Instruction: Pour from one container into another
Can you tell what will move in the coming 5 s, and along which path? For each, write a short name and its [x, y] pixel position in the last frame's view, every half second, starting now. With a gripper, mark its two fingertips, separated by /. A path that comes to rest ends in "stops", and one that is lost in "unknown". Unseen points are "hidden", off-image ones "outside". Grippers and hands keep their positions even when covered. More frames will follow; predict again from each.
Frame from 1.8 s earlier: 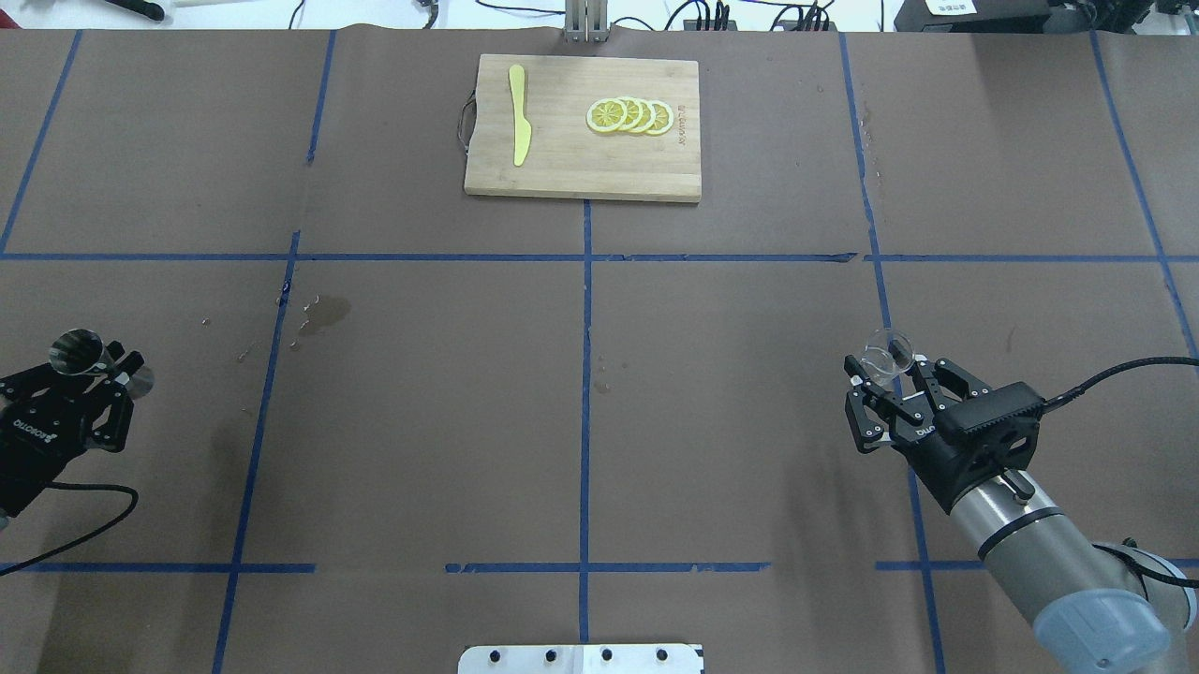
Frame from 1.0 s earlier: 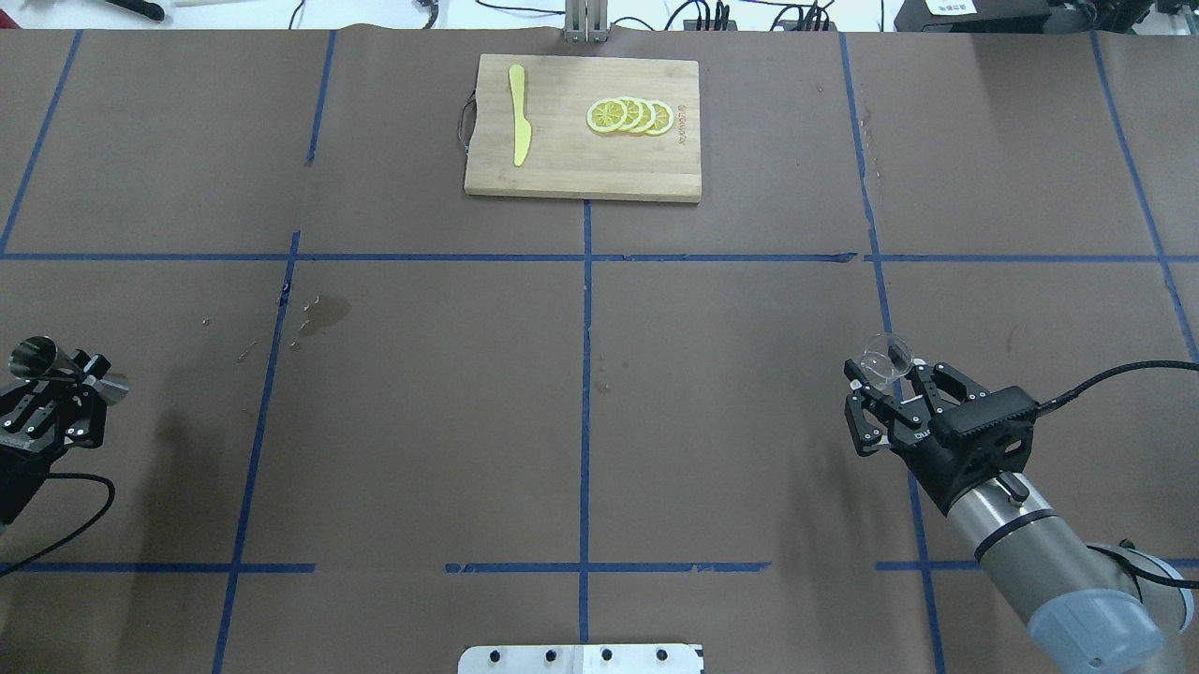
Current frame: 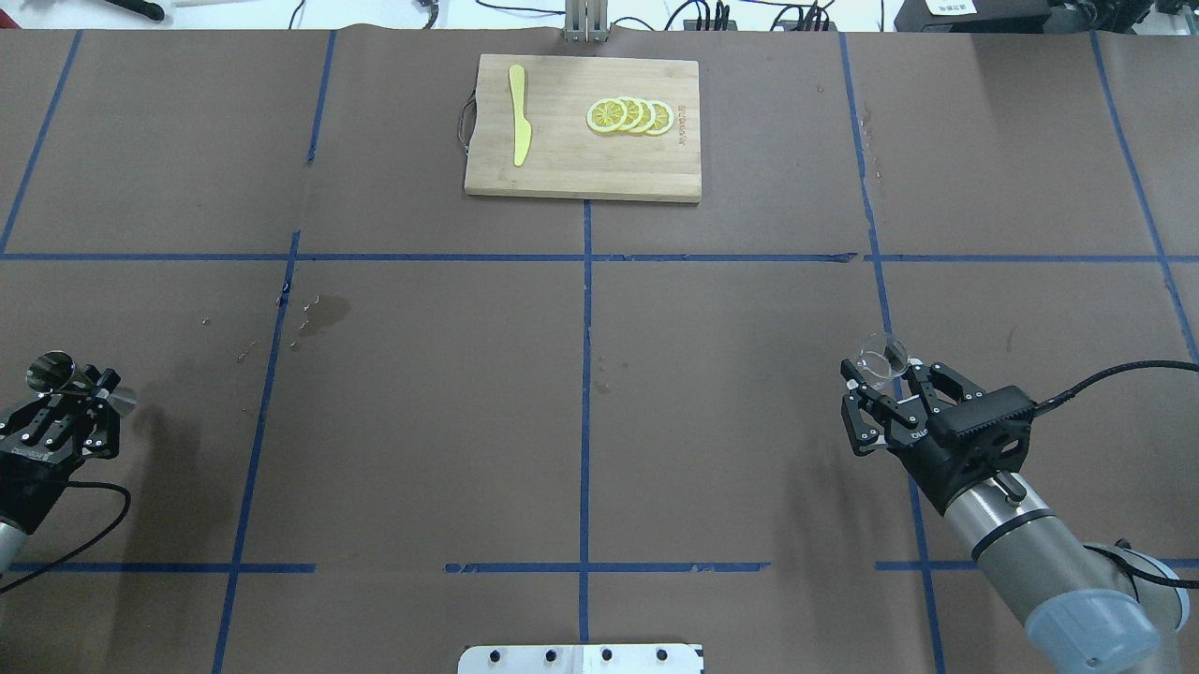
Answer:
steel double-cone jigger: [82, 384] [94, 390] [105, 396] [112, 399] stops
robot's left gripper: [95, 370]/[111, 373] [108, 376]/[125, 379] [121, 383]/[137, 386] [127, 387]/[142, 390] [124, 387]/[147, 392] [99, 389]/[164, 403] [110, 402]/[175, 418] [91, 408]/[156, 428] [94, 433]/[155, 458] [59, 452]/[117, 482] outside/[36, 493]

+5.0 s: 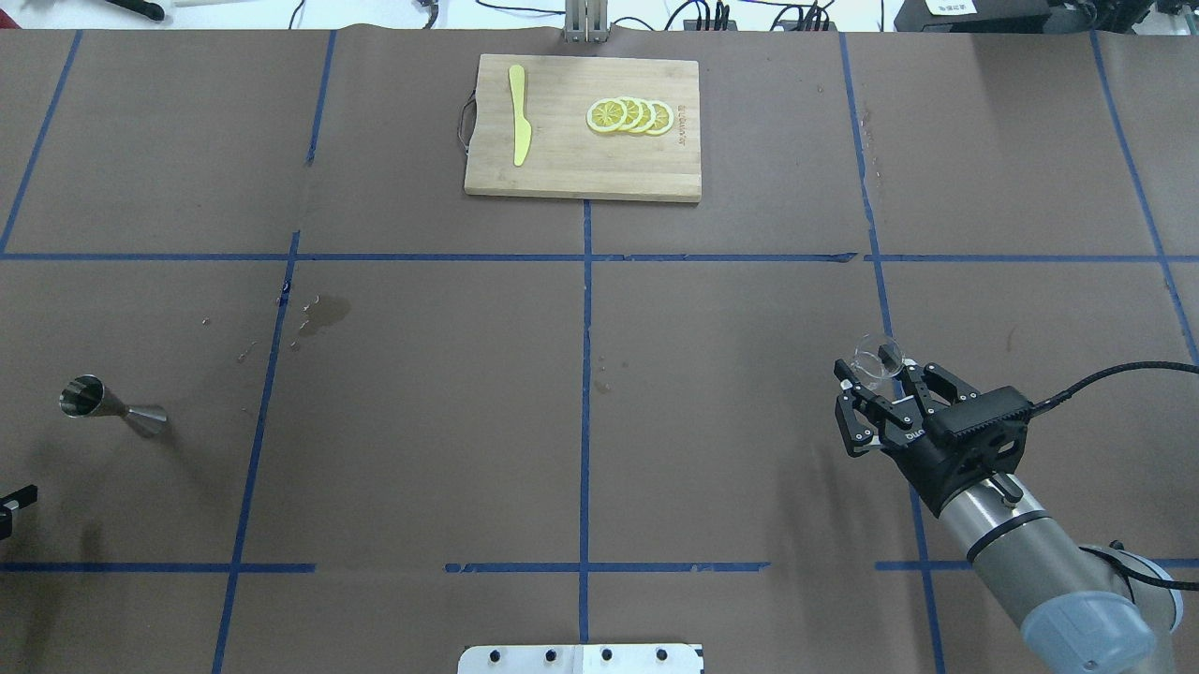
small clear glass cup: [877, 361] [877, 361] [879, 362] [893, 367] [900, 376] [904, 381] [906, 382] [911, 383] [917, 386] stops
robot's left gripper: outside/[32, 493] outside/[26, 416] outside/[44, 284] outside outside outside stops
robot's right gripper: [838, 360]/[877, 347] [839, 361]/[877, 348] [842, 361]/[881, 349] [855, 364]/[892, 356] [869, 373]/[904, 367] [869, 375]/[904, 370] [871, 376]/[906, 370] [873, 376]/[908, 371] [877, 375]/[912, 370] [874, 383]/[939, 374] [874, 383]/[939, 374]

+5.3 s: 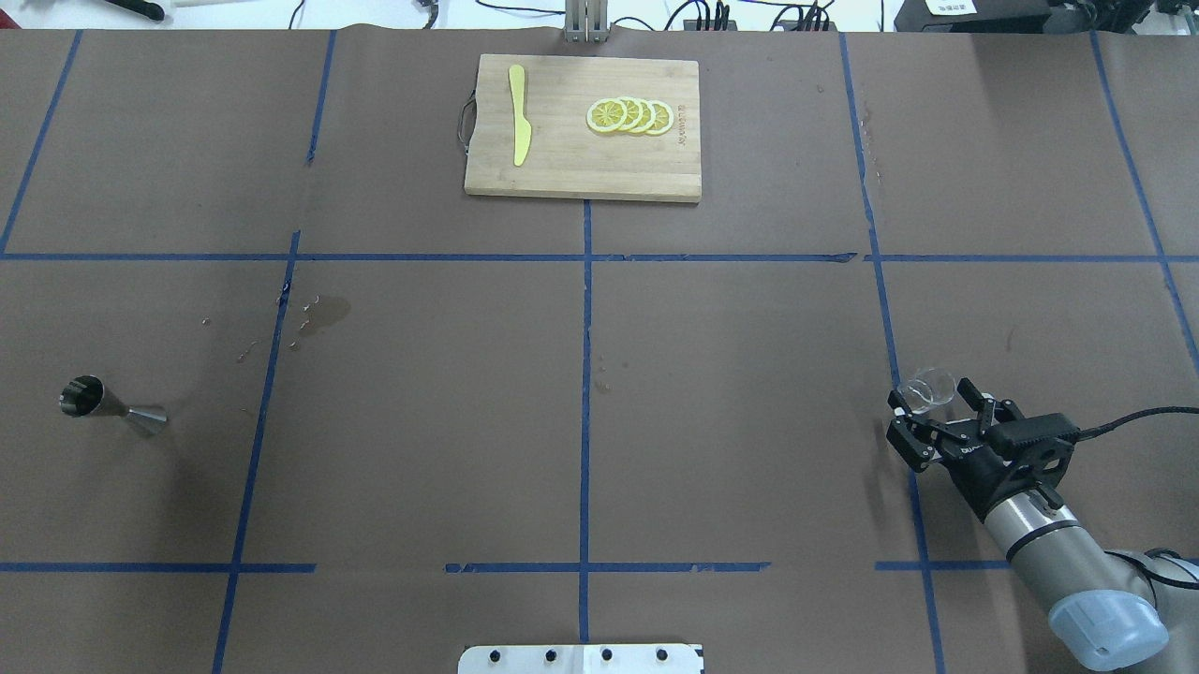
robot's right gripper: [892, 391]/[957, 381] [909, 426]/[970, 411] [952, 464]/[1011, 446] [1022, 462]/[1080, 450] [1108, 395]/[1171, 385] outside outside outside outside stops

